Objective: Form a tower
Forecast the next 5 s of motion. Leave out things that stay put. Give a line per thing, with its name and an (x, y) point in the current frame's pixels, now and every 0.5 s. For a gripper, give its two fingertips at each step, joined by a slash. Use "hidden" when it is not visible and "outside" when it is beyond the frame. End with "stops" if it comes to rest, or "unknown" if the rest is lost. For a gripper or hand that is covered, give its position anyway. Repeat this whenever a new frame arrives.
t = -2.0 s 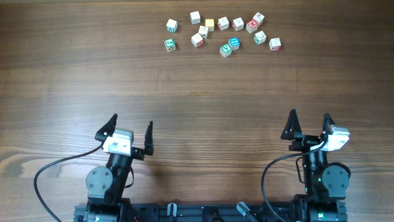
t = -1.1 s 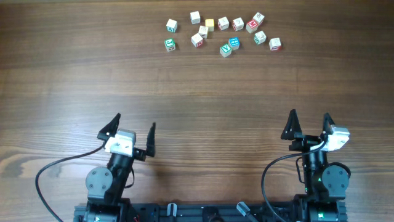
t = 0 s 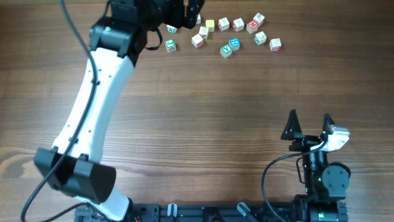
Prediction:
blue X letter block: (204, 31) (204, 31) (204, 31) (207, 30) (206, 32) (206, 32) (203, 29) (204, 25) (204, 26) (203, 27) (217, 4)
left gripper: (175, 0)/(203, 0) (188, 18)/(212, 28) (195, 28)/(210, 31) (196, 18)/(207, 23) (193, 5)/(215, 11) (201, 29)/(218, 40) (197, 27)/(209, 33) (196, 23)/(207, 28) (196, 24)/(207, 29) (196, 25)/(207, 30) (211, 1)/(220, 9)

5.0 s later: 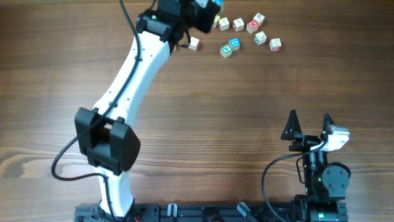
blue X letter block: (217, 4) (252, 88) (255, 101) (253, 101) (253, 101) (253, 101) (253, 101) (253, 101) (253, 101) (253, 101) hidden
green V letter block: (226, 51) hidden (226, 51) hidden hidden (227, 51) (229, 51) (229, 50) (228, 50) (247, 79) hidden
left gripper: (211, 1)/(220, 9) (248, 83)/(256, 90) (252, 87)/(263, 95) (243, 71)/(258, 80) (229, 55)/(243, 66) (218, 43)/(230, 54) (222, 48)/(230, 57) (224, 48)/(237, 58) (221, 47)/(230, 56) (242, 74)/(249, 82) (249, 85)/(257, 94)

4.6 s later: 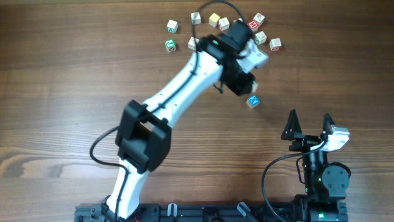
green V letter block: (252, 86) hidden hidden hidden hidden hidden hidden hidden hidden (255, 94) (255, 94)
left gripper: (247, 80)/(254, 88) (249, 87)/(257, 95) (251, 93)/(260, 102) (252, 92)/(261, 101) (252, 91)/(262, 100) (253, 91)/(262, 99) (253, 91)/(262, 100) (252, 92)/(261, 101) (251, 92)/(261, 101) (242, 83)/(256, 95) (212, 48)/(225, 61)

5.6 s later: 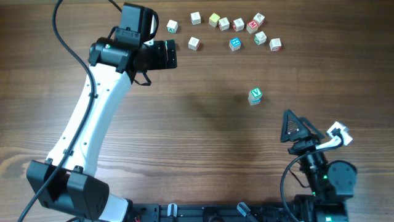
green N letter block: (260, 38) (260, 38) (260, 38) (260, 38) (259, 39) hidden (285, 68) (242, 90) (211, 86) (200, 82) hidden
left gripper: (174, 41)/(176, 67) (174, 41)/(176, 67) (174, 41)/(176, 67) (174, 41)/(176, 67) (174, 41)/(176, 67) (174, 41)/(176, 67) (174, 41)/(176, 67) (174, 41)/(176, 67) (174, 41)/(176, 67) (117, 38)/(128, 59) (87, 41)/(104, 59)
right gripper: (287, 110)/(303, 118) (278, 77)/(294, 63) (284, 55)/(271, 33) (276, 49)/(261, 31) (263, 46)/(254, 34) (264, 36)/(259, 26) (280, 64)/(277, 53) (262, 85)/(261, 73) (228, 81)/(228, 62) (201, 80)/(203, 59) (197, 87)/(198, 73)

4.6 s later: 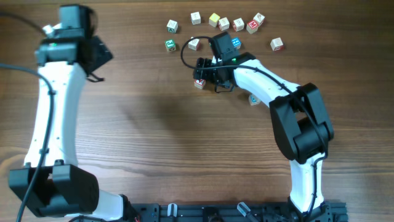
green V letter block: hidden hidden hidden (259, 94) (268, 96) (278, 98) (278, 98) (278, 98) (278, 98) (278, 98) hidden
green N letter block: (200, 82) hidden hidden hidden hidden (180, 109) hidden hidden hidden hidden hidden
left gripper: (97, 37)/(112, 57) (85, 42)/(102, 59) stops
right gripper: (196, 81)/(199, 61) (197, 89)/(198, 75) (220, 89)/(219, 77) (249, 88)/(246, 76) (247, 90)/(243, 75) (220, 100)/(213, 81) (183, 115)/(174, 103) (194, 106)/(187, 94) (234, 99)/(230, 87) (258, 101)/(255, 88) (250, 107)/(248, 94)

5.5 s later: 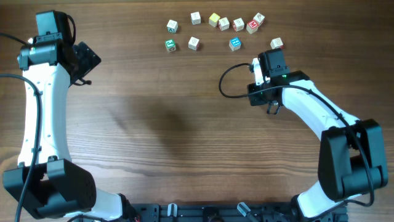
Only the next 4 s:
green V letter block: hidden (278, 98) (278, 98) (279, 99) (269, 86) (261, 79) (259, 86) stops
right gripper: (252, 102)/(249, 90) (242, 89)/(239, 66) (268, 92)/(268, 72) (275, 104)/(274, 91) (265, 91)/(263, 78) (258, 83)/(255, 70) (255, 90)/(252, 78) (249, 95)/(245, 77) (245, 97)/(240, 76)

